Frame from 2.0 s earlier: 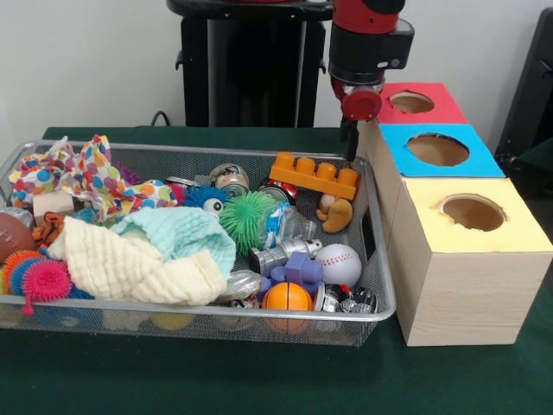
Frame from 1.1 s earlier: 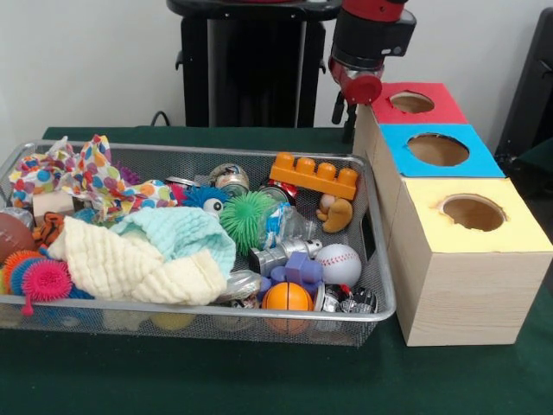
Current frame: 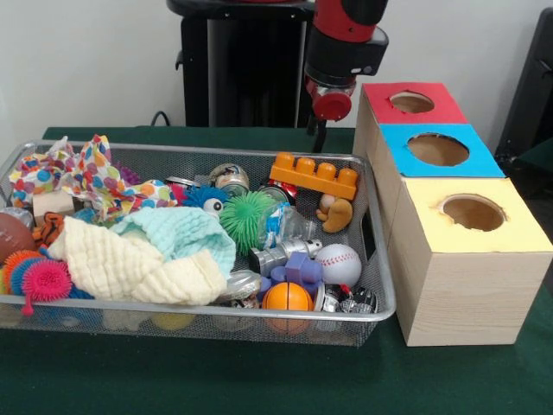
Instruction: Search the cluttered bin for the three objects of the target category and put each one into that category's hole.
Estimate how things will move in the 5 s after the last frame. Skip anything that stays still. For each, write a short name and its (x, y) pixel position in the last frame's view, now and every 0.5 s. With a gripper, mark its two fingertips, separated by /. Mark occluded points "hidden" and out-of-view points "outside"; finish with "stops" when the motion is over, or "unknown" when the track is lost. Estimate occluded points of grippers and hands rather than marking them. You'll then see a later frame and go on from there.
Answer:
gripper: (313, 145)/(308, 130) (304, 154)/(300, 138) (308, 163)/(304, 147) (316, 173)/(310, 156) (321, 173)/(315, 156) (325, 168)/(319, 151) (342, 136)/(333, 118) (337, 101)/(327, 84) (323, 91)/(314, 75) (307, 118)/(298, 101) (310, 147)/(300, 129)

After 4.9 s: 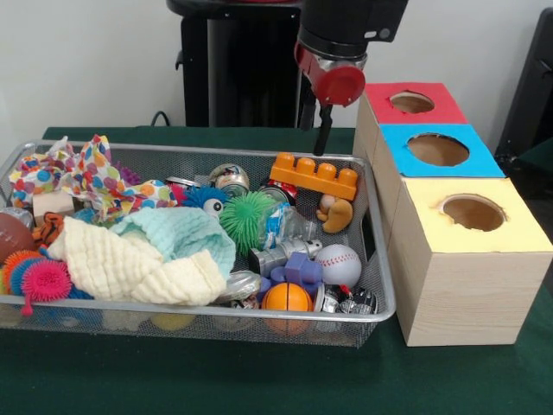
gripper: (310, 144)/(299, 126) (315, 164)/(303, 145) (314, 180)/(302, 160) (290, 208)/(279, 190) (276, 233)/(267, 215) (315, 232)/(303, 214) (325, 216)/(313, 197) (303, 202)/(294, 184) (285, 195)/(278, 176) (298, 203)/(290, 185) (302, 204)/(293, 186)

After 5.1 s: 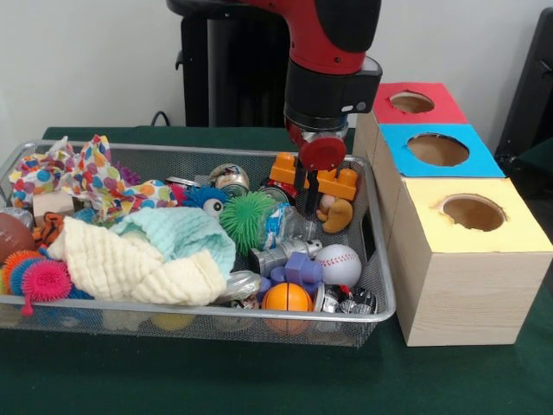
gripper: (302, 204)/(294, 186) (302, 206)/(293, 188) (301, 207)/(293, 189) (303, 184)/(295, 165) (291, 180)/(284, 161) (285, 192)/(278, 173) (285, 200)/(277, 180) (285, 200)/(277, 180) (283, 202)/(276, 182) (279, 224)/(271, 204) (294, 235)/(286, 215)

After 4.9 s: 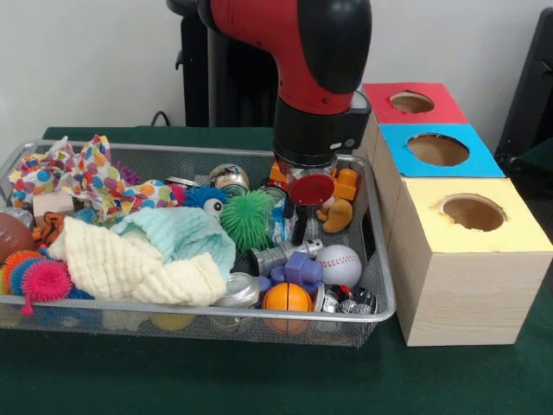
crushed clear plastic bottle: (290, 224) (292, 223) (292, 223) (293, 222) (293, 221) (293, 221) (289, 225) (295, 227) (304, 226) (304, 226) (314, 219)
gripper: (289, 233)/(281, 214) (297, 236)/(288, 216) (297, 236)/(289, 216) (305, 230)/(296, 211) (306, 213)/(297, 195) (298, 202)/(291, 184) (286, 207)/(279, 191) (291, 217)/(285, 207) (301, 215)/(296, 208) (301, 215)/(297, 208) (313, 208)/(308, 202)

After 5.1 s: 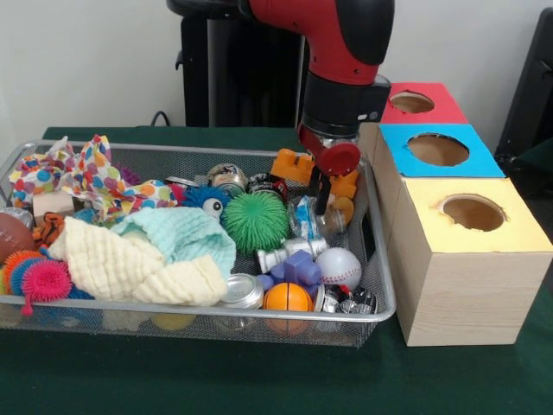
crushed clear plastic bottle: (314, 219) (312, 193) (295, 167) (302, 131) (318, 105) (346, 90) (358, 87) (380, 86) (399, 86) (402, 92) (406, 82)
gripper: (313, 208)/(308, 202) (312, 179)/(307, 173) (294, 153)/(290, 147) (300, 116)/(296, 110) (312, 87)/(309, 83) (341, 68)/(338, 65) (354, 65)/(350, 62) (367, 67)/(364, 64) (398, 67)/(395, 63) (395, 76)/(393, 72) (400, 83)/(398, 80)

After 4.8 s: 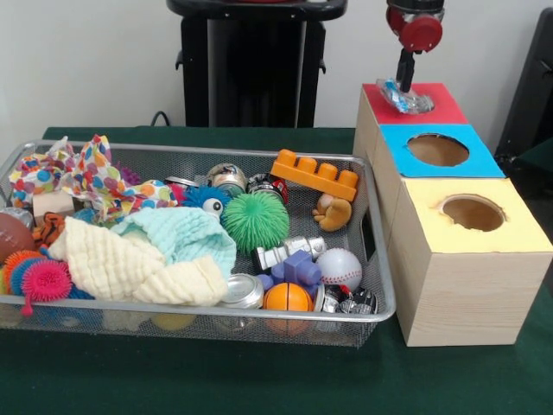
crushed clear plastic bottle: (405, 98) (406, 47) (405, 1) (402, 7) (396, 19) (386, 44) (390, 76) (404, 95) (423, 114) (434, 132) (436, 140)
gripper: (399, 84)/(398, 81) (401, 55)/(400, 54) outside outside outside (380, 14)/(380, 14) (386, 48)/(386, 48) (396, 67)/(396, 67) (419, 83)/(419, 83) (433, 100)/(433, 100) (434, 116)/(434, 116)

